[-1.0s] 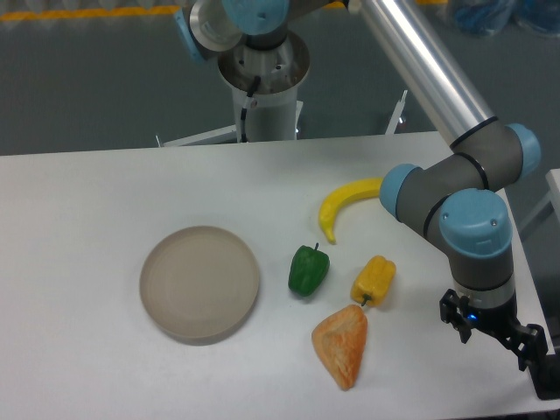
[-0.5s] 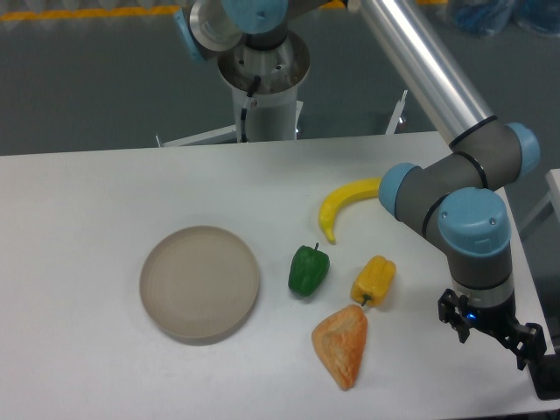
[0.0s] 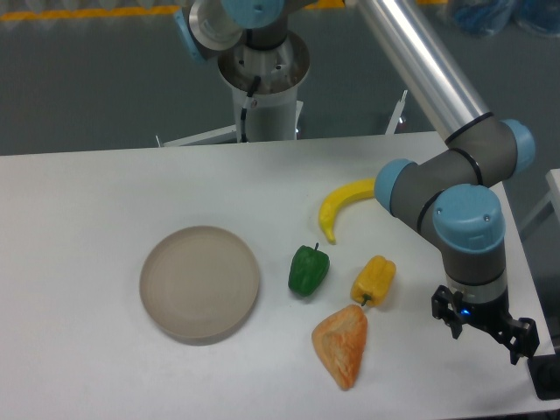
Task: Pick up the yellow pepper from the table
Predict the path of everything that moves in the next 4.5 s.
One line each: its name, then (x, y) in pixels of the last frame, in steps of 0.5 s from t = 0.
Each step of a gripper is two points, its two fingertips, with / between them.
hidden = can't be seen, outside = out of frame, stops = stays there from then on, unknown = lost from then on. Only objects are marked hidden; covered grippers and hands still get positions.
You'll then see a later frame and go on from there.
yellow bell pepper: (374, 281) (374, 281) (374, 281) (374, 281) (373, 281) (372, 282) (384, 285) (417, 284) (437, 275) (445, 270)
gripper: (516, 359)/(460, 335) (497, 293)/(441, 274) (449, 272)/(399, 253) (414, 276)/(369, 257) (398, 281)/(356, 261) (386, 282)/(367, 273) (395, 284)/(376, 276) (436, 283)/(413, 276) (458, 271)/(435, 263) (463, 269)/(440, 261)

